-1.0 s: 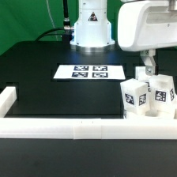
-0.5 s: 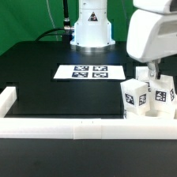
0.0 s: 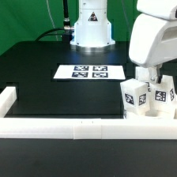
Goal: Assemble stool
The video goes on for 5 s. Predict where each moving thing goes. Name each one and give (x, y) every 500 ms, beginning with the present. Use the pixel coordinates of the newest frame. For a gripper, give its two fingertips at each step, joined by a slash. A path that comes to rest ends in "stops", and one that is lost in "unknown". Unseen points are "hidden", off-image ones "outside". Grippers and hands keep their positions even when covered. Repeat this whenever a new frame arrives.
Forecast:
white stool leg: (163, 95) (162, 94) (162, 94) (164, 94) (166, 94) (165, 95) (164, 95) (166, 96) stops
white stool leg: (135, 97) (135, 97) (134, 97) (134, 96) (134, 94) (132, 92) (131, 91) (131, 92) (131, 91) (131, 92) (131, 92)
white stool leg: (144, 84) (144, 84) (144, 84) (145, 83) (147, 83) (148, 82) (149, 83) (150, 83) (151, 84) (150, 83) (149, 83)
round white stool seat: (149, 114) (149, 114) (149, 114) (148, 113) (148, 112) stops
gripper: (158, 81)/outside (156, 87)/(175, 78) (158, 86)/(171, 81) (158, 84)/(173, 82) (162, 81)/outside (162, 80)/outside (162, 81)/(173, 87) (166, 81)/(172, 87) (170, 82)/(168, 87) (172, 84)/(164, 87) (175, 83)/(167, 86)

